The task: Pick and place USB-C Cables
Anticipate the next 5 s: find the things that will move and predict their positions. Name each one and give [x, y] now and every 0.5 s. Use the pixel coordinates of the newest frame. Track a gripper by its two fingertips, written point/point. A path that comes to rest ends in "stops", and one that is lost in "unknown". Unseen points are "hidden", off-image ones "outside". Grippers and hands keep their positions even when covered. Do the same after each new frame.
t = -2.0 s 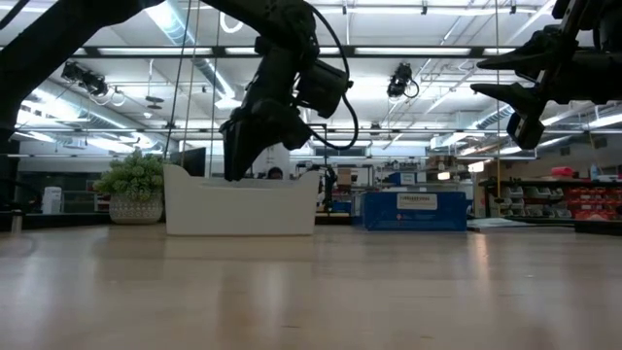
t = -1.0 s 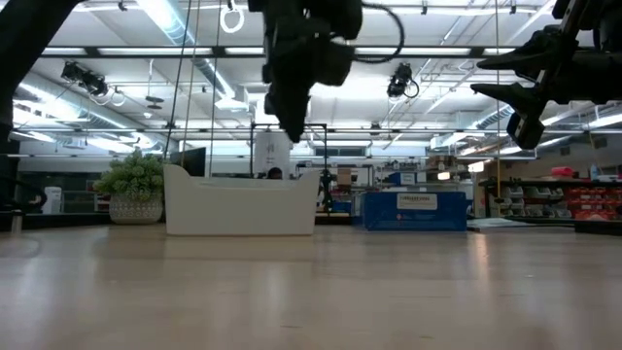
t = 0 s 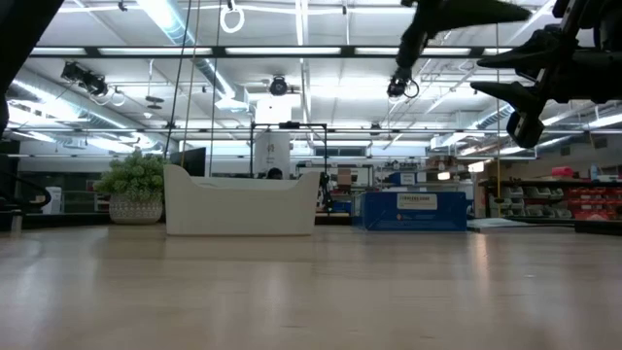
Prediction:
left gripper: [530, 16]/[531, 13] [598, 89]/[603, 82] outside outside outside outside outside outside outside outside outside

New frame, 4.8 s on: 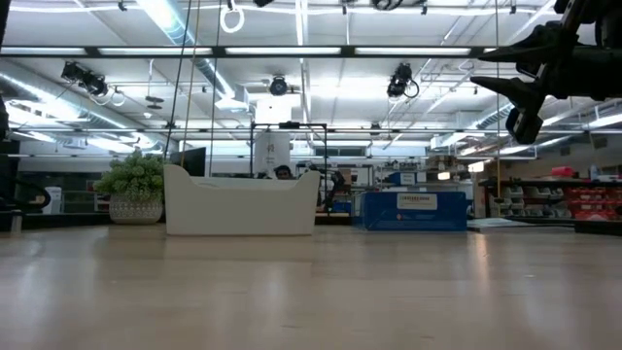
black coiled USB-C cable: [379, 1] [280, 93] [265, 134] [250, 174] [247, 178] [247, 181] [240, 189] [236, 194] stops
left gripper: outside [241, 62]/[245, 62] [225, 108]/[229, 108] [210, 155]/[213, 155] [214, 153]/[219, 151] [247, 159]/[251, 157] [243, 170]/[246, 168] [255, 143]/[258, 142] outside [220, 0]/[220, 0] [190, 13]/[190, 11]

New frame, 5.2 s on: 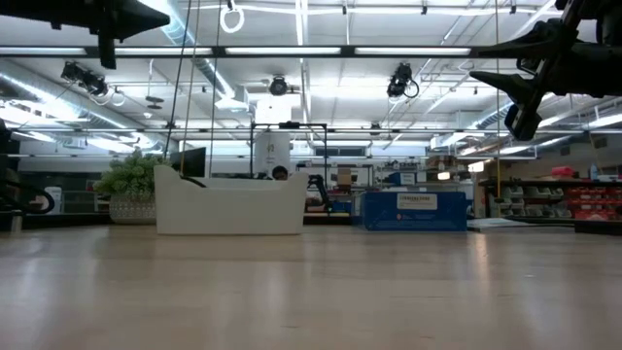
left gripper: [170, 21]/[170, 18] [173, 47]/[173, 44] [175, 67]/[175, 63] [177, 78]/[177, 74] [173, 107]/[173, 103] [172, 114]/[172, 110] stops
right gripper: [475, 52]/[468, 74] [475, 52]/[468, 74] [475, 52]/[468, 74] [475, 52]/[468, 74] [475, 52]/[468, 74] [475, 52]/[468, 74] [474, 57]/[469, 73] [473, 63]/[470, 73] stops

